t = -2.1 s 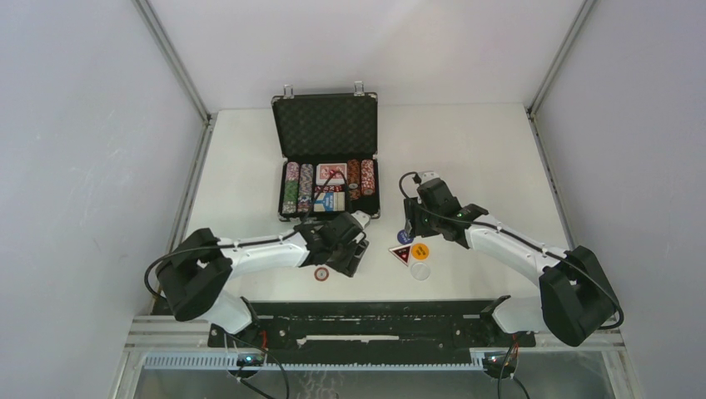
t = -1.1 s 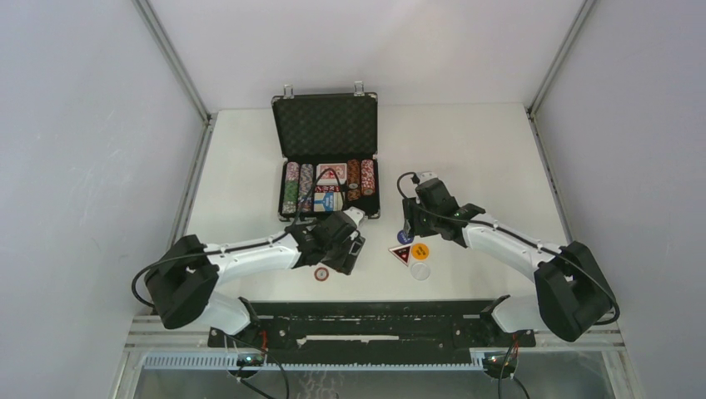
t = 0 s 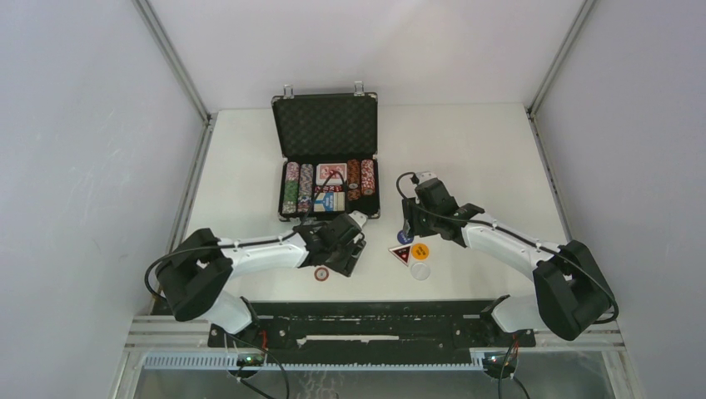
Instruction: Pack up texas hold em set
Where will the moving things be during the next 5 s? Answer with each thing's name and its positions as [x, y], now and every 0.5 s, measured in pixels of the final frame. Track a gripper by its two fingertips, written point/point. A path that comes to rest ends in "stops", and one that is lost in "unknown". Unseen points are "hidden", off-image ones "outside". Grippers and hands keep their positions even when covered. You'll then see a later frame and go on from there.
red and black triangular marker: [402, 254] [402, 254] [402, 254] [402, 254] [402, 254] [402, 254] [400, 254] [397, 255] [392, 251] [381, 233] [363, 212]
robot's left gripper: [335, 260]/[352, 269] [337, 264]/[346, 269] [339, 266]/[344, 269] [323, 235]/[350, 244] [303, 221]/[331, 221] [305, 220]/[333, 220] [306, 222]/[334, 223] [306, 222]/[334, 223] [306, 222]/[334, 222] [298, 220]/[326, 218] [291, 223]/[318, 218]
robot's right gripper: [405, 229]/[421, 226] [405, 229]/[421, 226] [405, 230]/[421, 227] [393, 245]/[414, 237] [387, 255]/[408, 243] [390, 248]/[411, 237] [388, 253]/[408, 243] [387, 254]/[405, 244] [386, 250]/[403, 240] [377, 232]/[395, 223] [353, 207]/[370, 197]

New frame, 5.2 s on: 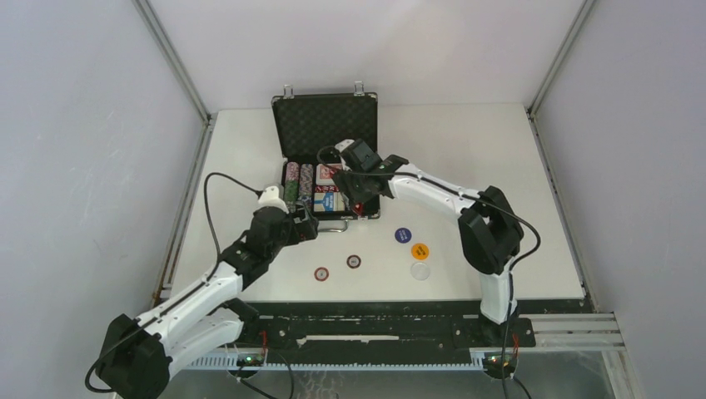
red and black triangular marker: [356, 206] [341, 200] [333, 203] stops
robot's right gripper: [348, 202]/[365, 193] [333, 197]/[348, 187] [330, 203]/[347, 191] [380, 214]/[399, 206] [387, 235]/[405, 228] [390, 237]/[411, 230] [393, 237]/[415, 231] [394, 239]/[414, 233] [397, 238]/[409, 234] [385, 226]/[398, 222] [346, 194]/[358, 189]

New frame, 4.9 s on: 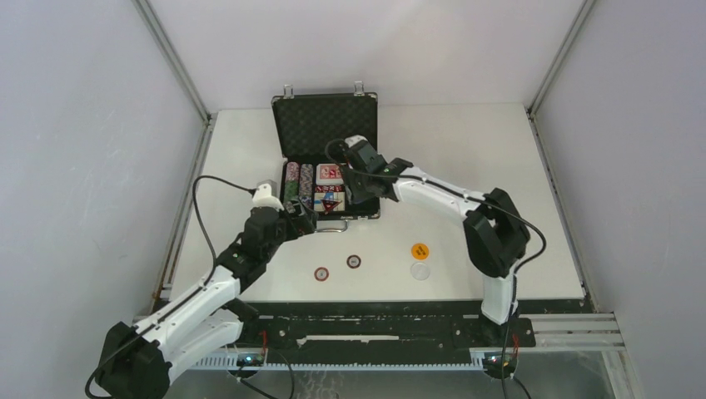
orange round button: [419, 251] [419, 251] [419, 251] [419, 251] [419, 251] [412, 253] [395, 254] [394, 255] [393, 255] stops
robot's right gripper: [350, 197]/[363, 192] [324, 189]/[345, 179] [384, 210]/[409, 204] [402, 249]/[428, 246] [407, 251]/[426, 250] [405, 253]/[419, 251] [390, 234]/[410, 232] [379, 253]/[401, 248] [382, 257]/[404, 251] stops

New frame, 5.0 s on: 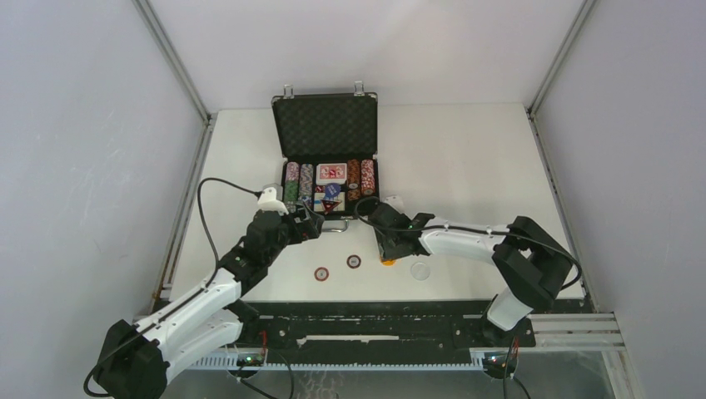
orange round button: [388, 257] [384, 258] [383, 259] [383, 259] [383, 260] [380, 255] [366, 236] [344, 202] [340, 194] stops
robot's right gripper: [385, 255]/[399, 251] [376, 251]/[397, 245] [370, 259]/[390, 251] [371, 262]/[391, 254] [374, 261]/[388, 255] [376, 261]/[390, 255] [358, 236]/[372, 231] [333, 198]/[348, 192] [330, 201]/[351, 190] [399, 224]/[424, 220] [403, 267]/[430, 262]

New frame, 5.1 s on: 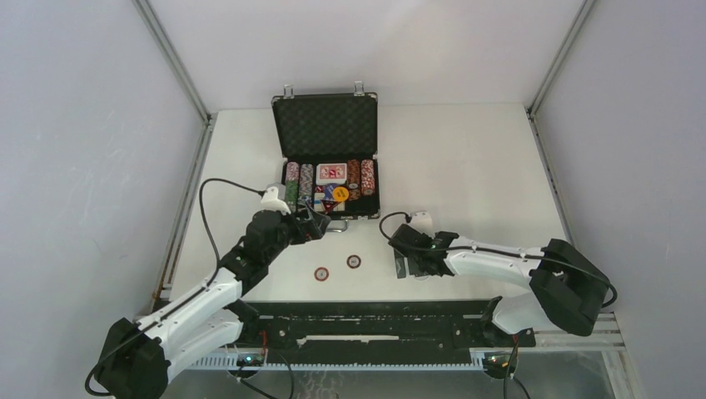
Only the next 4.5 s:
clear round button: [419, 270] [416, 271] [413, 272] [403, 258] [366, 220] [326, 188] stops
robot's right gripper: [405, 270]/[433, 266] [405, 273]/[426, 270] [407, 272]/[423, 270] [403, 262]/[418, 260] [363, 214]/[377, 210] [320, 185]/[342, 177] [360, 206]/[381, 198] [366, 245]/[374, 241] [352, 254]/[372, 244] [343, 264]/[361, 253]

